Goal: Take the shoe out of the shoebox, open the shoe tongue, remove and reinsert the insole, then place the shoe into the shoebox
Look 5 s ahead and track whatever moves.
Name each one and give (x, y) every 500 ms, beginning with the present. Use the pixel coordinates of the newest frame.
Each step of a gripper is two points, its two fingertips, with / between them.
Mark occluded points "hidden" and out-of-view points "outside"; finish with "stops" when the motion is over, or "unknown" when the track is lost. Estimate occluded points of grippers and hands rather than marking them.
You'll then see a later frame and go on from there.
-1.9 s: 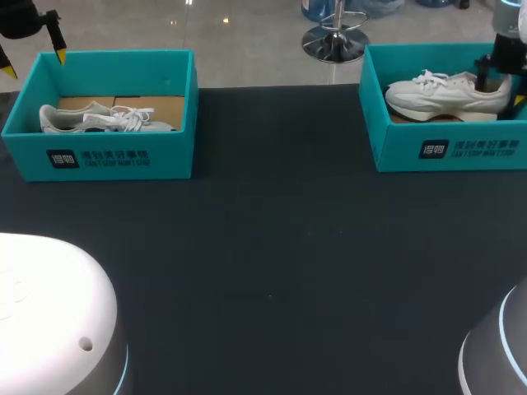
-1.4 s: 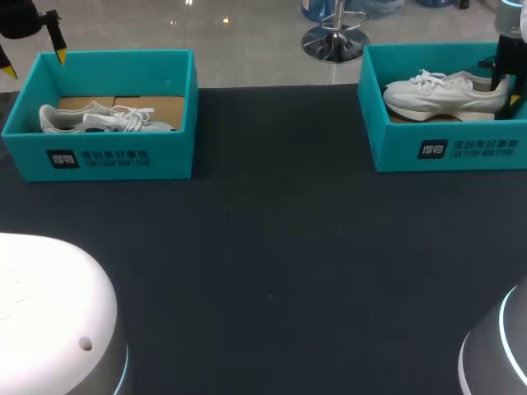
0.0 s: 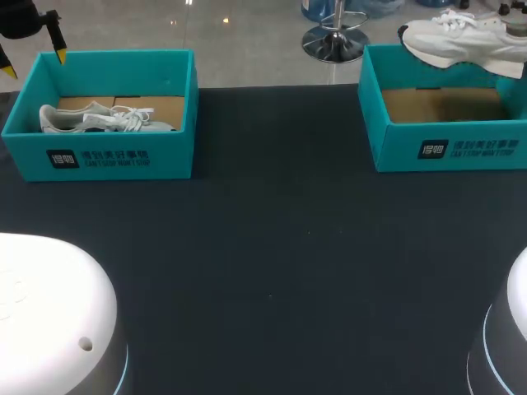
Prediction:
white sneaker: (471, 44) (473, 18) (473, 18) (461, 29) (446, 51) (417, 79) (384, 116) (364, 143) (354, 160) (336, 177) (314, 198)
robot's right gripper: outside outside outside outside (521, 52)/outside (497, 77)/(503, 77) (465, 115)/(471, 114) (435, 156)/(442, 156) (435, 161)/(442, 161) (425, 173)/(431, 173) (397, 191)/(403, 191)

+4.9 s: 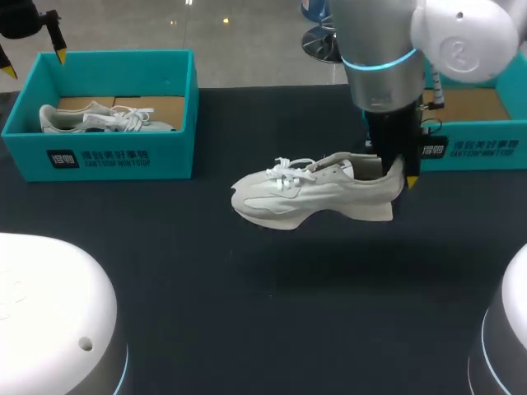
white sneaker: (319, 192) (297, 223) (281, 243) (278, 248) stops
robot's right gripper: (401, 185)/(407, 185) (373, 214)/(379, 214) (354, 234)/(359, 234) (349, 244)/(355, 244) (337, 236)/(368, 236) (322, 213)/(367, 206) (323, 202)/(367, 192) (327, 203)/(369, 194) (328, 203)/(370, 193) (330, 202)/(359, 178) (340, 224)/(348, 191)

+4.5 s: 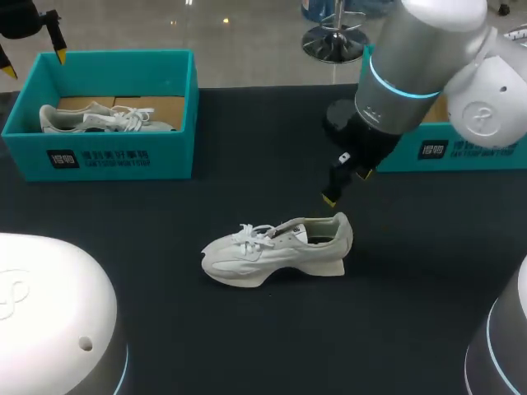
robot's right gripper: (330, 202)/(359, 178) (340, 224)/(348, 191) (344, 222)/(341, 188) (343, 222)/(341, 188) (354, 234)/(348, 199) (364, 239)/(359, 202) (367, 236)/(359, 199) (385, 242)/(377, 205) (387, 243)/(380, 205) (389, 244)/(383, 205) (390, 244)/(385, 206)

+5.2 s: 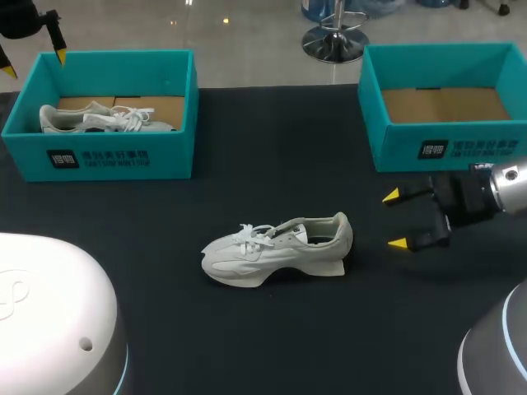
robot's left gripper: (58, 63)/(16, 76) (58, 63)/(16, 76) (58, 63)/(16, 76) (58, 63)/(16, 76) (58, 63)/(16, 76) (58, 63)/(16, 76) (58, 63)/(16, 76) (58, 63)/(16, 76) (60, 62)/(22, 80) (80, 63)/(55, 86) (91, 64)/(67, 88)
robot's right gripper: (390, 244)/(385, 206) (377, 246)/(372, 209) (358, 251)/(354, 214) (344, 261)/(341, 225) (331, 263)/(328, 228) (325, 265)/(323, 231) (325, 263)/(323, 235) stops

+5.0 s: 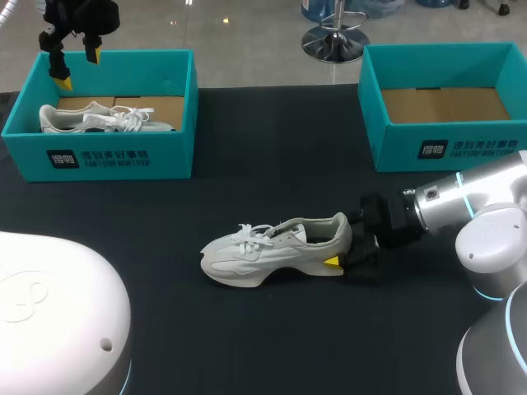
robot's left gripper: (91, 64)/(67, 88) (108, 60)/(99, 88) (127, 75)/(142, 100) (120, 78)/(148, 93) (136, 84)/(172, 92) (164, 109)/(205, 113) (177, 127)/(218, 127) (178, 129)/(220, 129) (210, 159)/(254, 161) (252, 198)/(297, 205) (263, 211)/(307, 218)

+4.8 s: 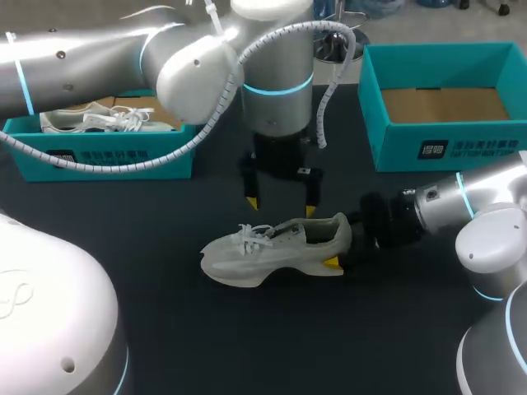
robot's left gripper: (260, 206)/(304, 212) (267, 217)/(311, 223) (268, 225)/(311, 230) (261, 232)/(304, 236) (245, 236)/(288, 236) (266, 233)/(277, 232) (261, 224)/(263, 224) (230, 225)/(232, 225) (212, 239)/(214, 238) (214, 247)/(216, 247) (209, 237)/(242, 232)

